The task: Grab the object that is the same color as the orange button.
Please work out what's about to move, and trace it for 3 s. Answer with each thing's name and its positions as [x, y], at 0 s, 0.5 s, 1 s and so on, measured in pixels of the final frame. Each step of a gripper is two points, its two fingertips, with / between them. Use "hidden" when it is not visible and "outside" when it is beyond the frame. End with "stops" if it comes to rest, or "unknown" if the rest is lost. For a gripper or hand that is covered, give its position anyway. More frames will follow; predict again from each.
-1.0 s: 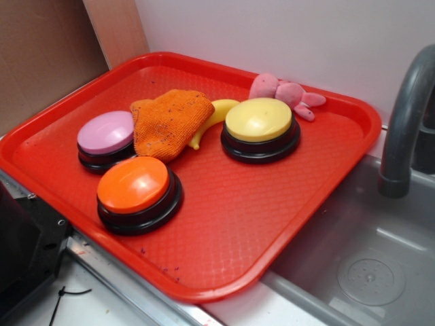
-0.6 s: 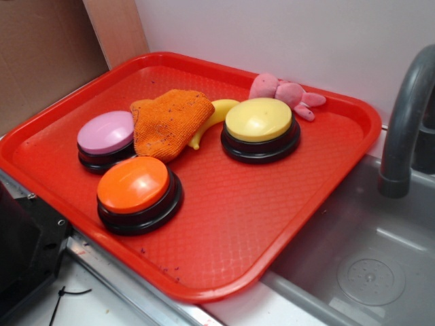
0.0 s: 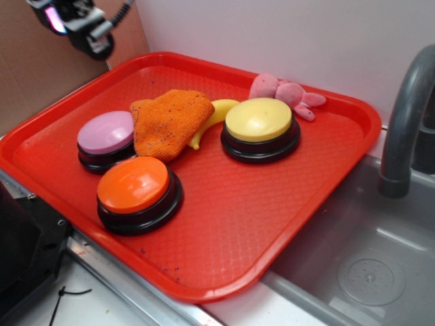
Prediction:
orange cloth: [169, 124] [169, 124] [168, 130] [168, 133] [167, 135] [154, 106] [130, 29]
robot's right gripper: [73, 33]/[104, 49] [141, 78]/[172, 99] [155, 105]/[182, 128] [159, 119]/[180, 137] [159, 123]/[172, 134] [151, 105]/[160, 112] [123, 25]/[133, 30]

